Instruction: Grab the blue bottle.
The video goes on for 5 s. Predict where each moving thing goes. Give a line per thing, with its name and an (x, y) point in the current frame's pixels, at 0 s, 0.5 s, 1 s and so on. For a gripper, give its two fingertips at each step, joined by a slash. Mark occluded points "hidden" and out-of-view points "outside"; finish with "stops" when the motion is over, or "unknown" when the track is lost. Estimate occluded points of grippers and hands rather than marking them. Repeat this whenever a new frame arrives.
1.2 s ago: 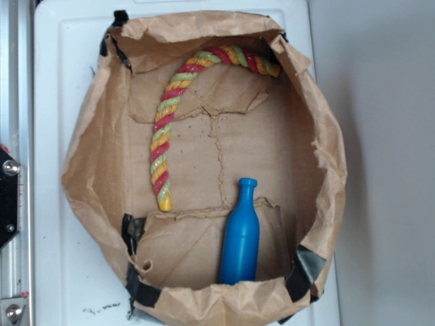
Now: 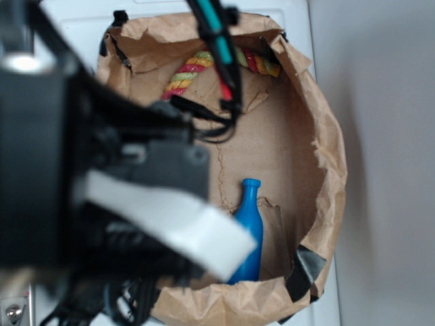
blue plastic bottle: (245, 239) (245, 239) (245, 239) (245, 239) (245, 239) (245, 239) (245, 239) (245, 239) (243, 239) (227, 247) (226, 249)
black robot gripper: (88, 268)/(153, 261) (121, 214)/(184, 204) (141, 182)/(203, 170) (141, 182)/(203, 170) (160, 182)/(221, 172) (186, 199)/(245, 189) (214, 227)/(269, 217) (215, 225)/(269, 217) (204, 228)/(258, 224) (201, 241)/(250, 239) (211, 254)/(246, 250)

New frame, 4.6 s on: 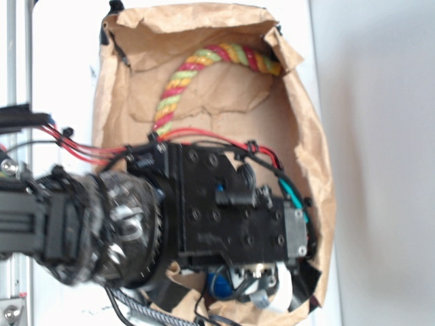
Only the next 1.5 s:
blue plastic bottle: (224, 249) (226, 249) hidden (219, 183)
black robot gripper: (200, 243)/(249, 242) (210, 255)/(245, 249) (208, 260)/(237, 243) (216, 221)/(235, 186)

